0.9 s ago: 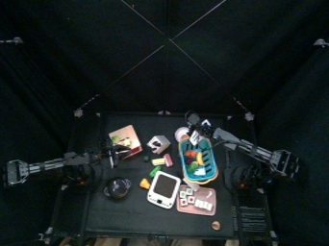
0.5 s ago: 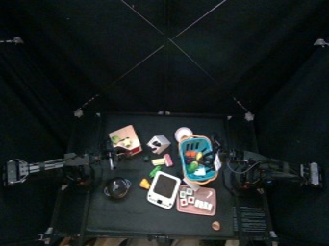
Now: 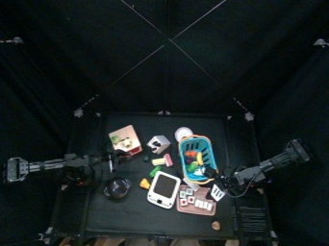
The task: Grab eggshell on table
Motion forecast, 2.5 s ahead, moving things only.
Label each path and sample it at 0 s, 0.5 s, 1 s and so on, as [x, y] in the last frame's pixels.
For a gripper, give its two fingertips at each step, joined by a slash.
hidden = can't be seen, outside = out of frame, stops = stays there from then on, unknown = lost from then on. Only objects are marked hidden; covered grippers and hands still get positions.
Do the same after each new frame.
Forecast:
robot's right gripper: [204, 197]/[207, 192] [213, 213]/[218, 208] [211, 229]/[218, 222] [215, 229]/[223, 223] stops

